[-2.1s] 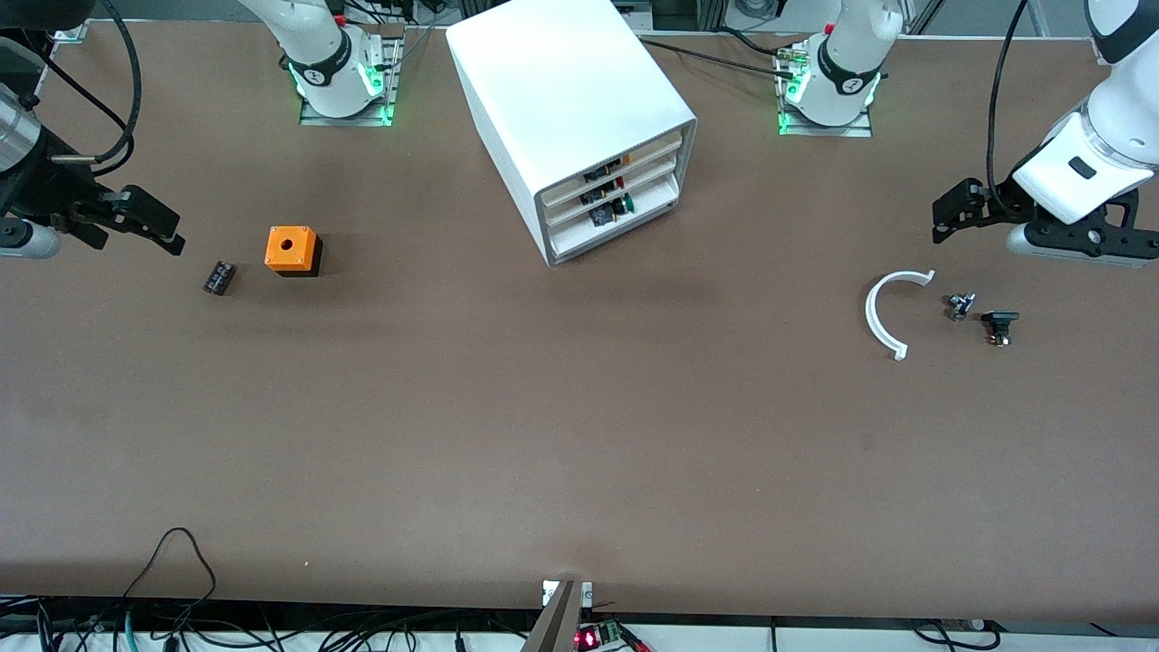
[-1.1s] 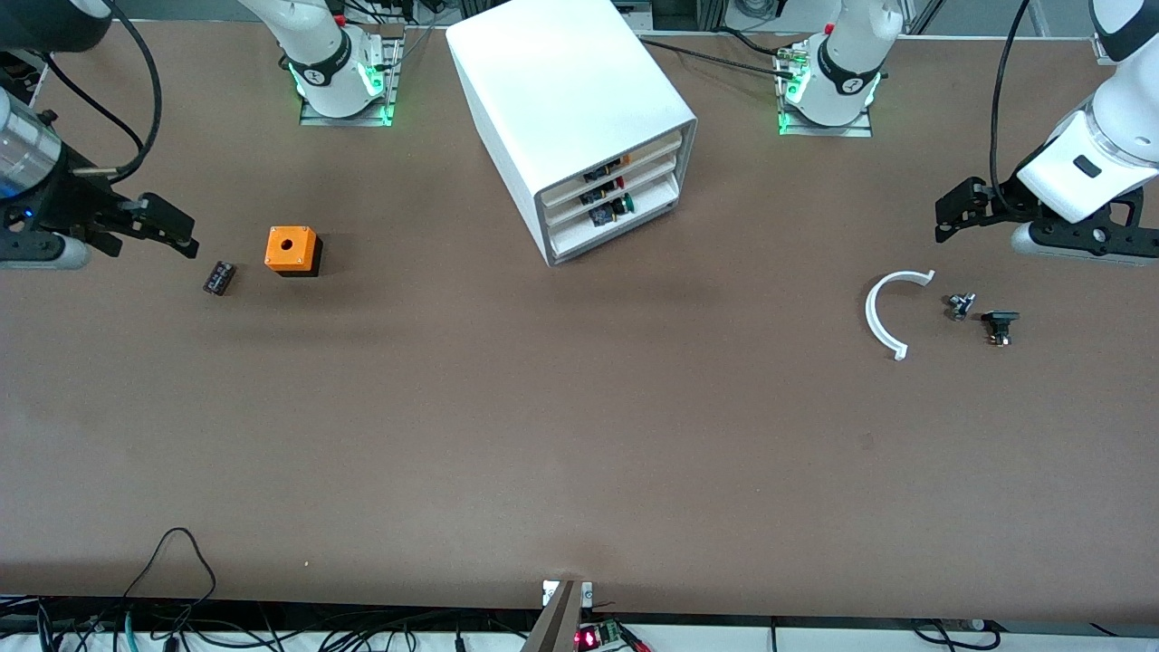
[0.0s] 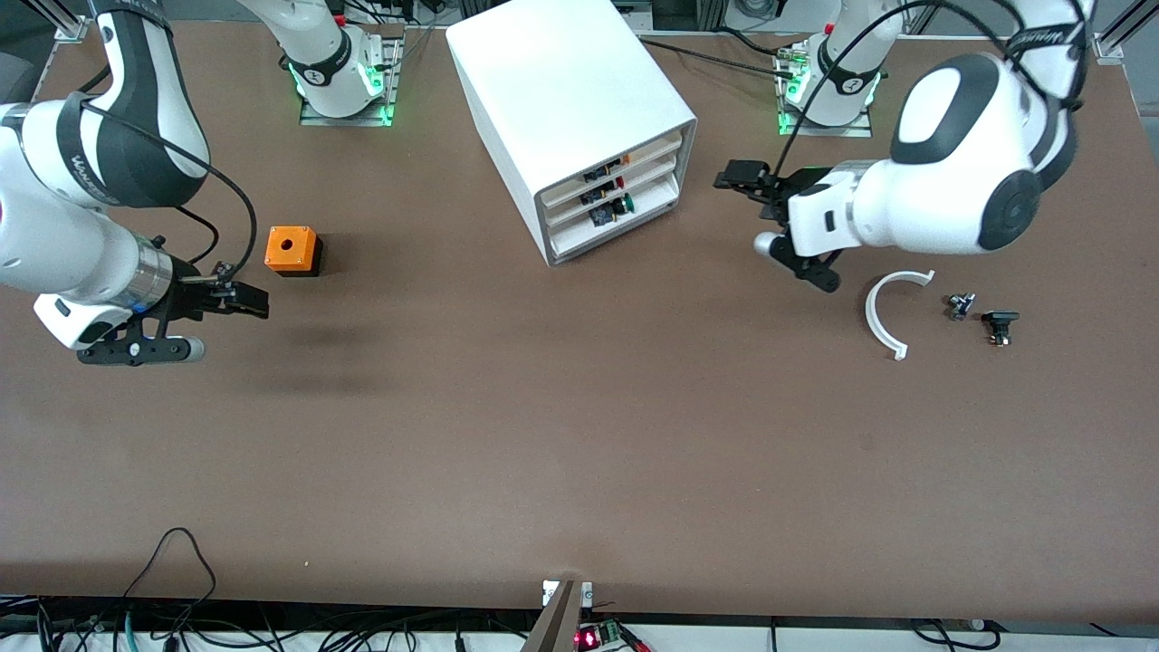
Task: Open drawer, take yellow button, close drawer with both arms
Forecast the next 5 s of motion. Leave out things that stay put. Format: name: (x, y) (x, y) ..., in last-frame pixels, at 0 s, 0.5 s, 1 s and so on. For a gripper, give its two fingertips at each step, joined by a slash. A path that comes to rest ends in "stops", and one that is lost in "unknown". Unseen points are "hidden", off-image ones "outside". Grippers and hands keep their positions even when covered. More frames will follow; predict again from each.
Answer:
white drawer: (592, 121) (592, 121) (592, 121) (592, 121) (592, 121) (592, 121) (592, 121) (596, 129) (610, 157) (628, 191) (640, 209)
yellow button with black body: (605, 168) (605, 168) (605, 168) (605, 168) (605, 168) (605, 168) (605, 168) (610, 173) (626, 195) (645, 232) (659, 252)
robot's left gripper: (718, 182)/(760, 211) (671, 178)/(694, 208) (634, 163)/(652, 191) (644, 162)/(657, 186) (643, 159)/(652, 178) (640, 152)/(647, 170) (638, 150)/(640, 155) (639, 150)/(641, 156) (665, 184)/(667, 190) (677, 225)/(679, 231) (696, 246)/(697, 252)
robot's right gripper: (201, 314)/(261, 313) (249, 317)/(305, 328) (300, 320)/(352, 342) (329, 314)/(378, 342) (350, 312)/(395, 345) (380, 324)/(420, 363) (417, 329)/(455, 373) (437, 338)/(471, 384) (464, 343)/(493, 391) (514, 320)/(540, 370) (567, 287)/(592, 337)

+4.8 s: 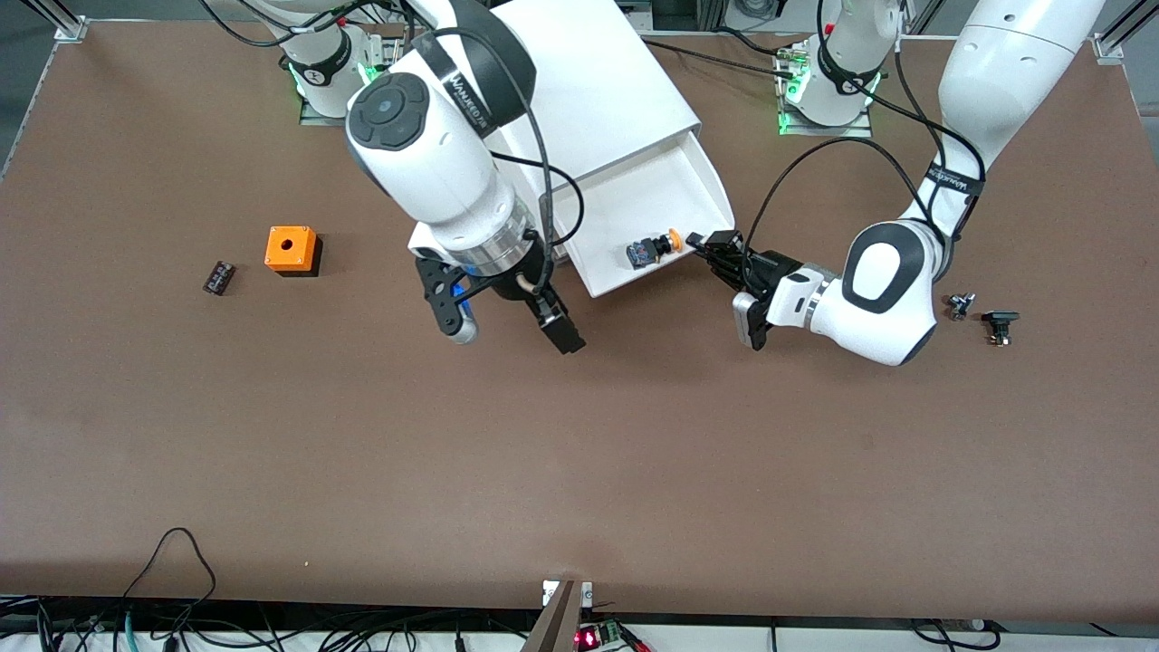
yellow button with black body: (654, 248) (665, 257) (665, 257) (665, 257) (665, 257) (665, 256) (648, 258) (586, 280) (491, 314) (384, 341) (304, 357)
robot's left gripper: (687, 239)/(689, 245) (700, 244)/(705, 260) (725, 234)/(744, 262) (772, 245)/(813, 269) (808, 263)/(870, 285) (822, 292)/(887, 312) (823, 293)/(889, 313) (823, 295)/(889, 311) (815, 299)/(882, 302) (744, 308)/(806, 296) (685, 337)/(736, 318)
robot's right gripper: (549, 297)/(576, 347) (597, 275)/(621, 324) (634, 251)/(661, 296) (640, 242)/(667, 286) (637, 242)/(664, 282) (643, 254)/(656, 273) (638, 251)/(652, 270) (559, 292)/(578, 310) (469, 324)/(492, 338) (354, 359)/(379, 367) (285, 374)/(309, 378)

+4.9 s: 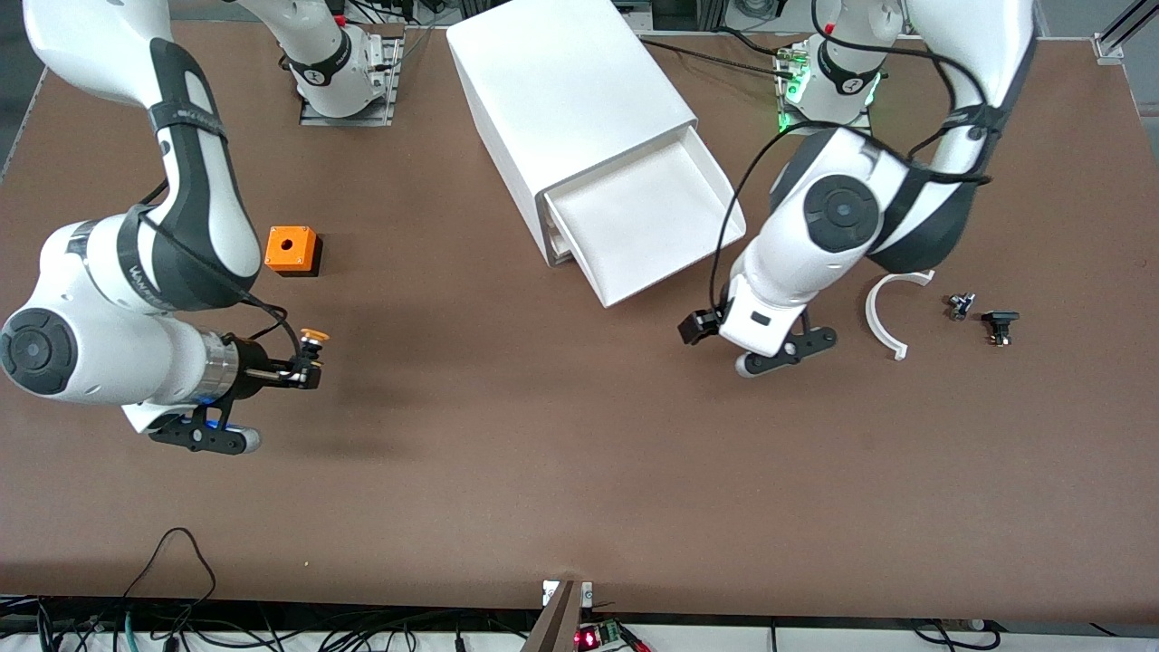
white drawer: (645, 214) (644, 212) (630, 190) (612, 158) (599, 134) (593, 123) stops
yellow button with black body: (308, 355) (278, 370) (265, 379) (273, 379) stops
robot's left gripper: (691, 338)/(743, 319) (653, 313)/(700, 291) (628, 274)/(675, 251) (607, 237)/(655, 218) (594, 217)/(642, 200) (587, 207)/(636, 190) (586, 202)/(635, 185) (595, 203)/(647, 185) (663, 232)/(725, 224) (759, 271)/(828, 279) (851, 288)/(919, 308)
robot's right gripper: (290, 373)/(314, 377) (259, 391)/(283, 390) (248, 397)/(270, 394) (255, 394)/(277, 392) (263, 393)/(283, 392) (261, 393)/(285, 392) (241, 397)/(288, 393) (194, 382)/(248, 378) (151, 336)/(210, 337) (108, 287)/(173, 287) (78, 272)/(146, 277)

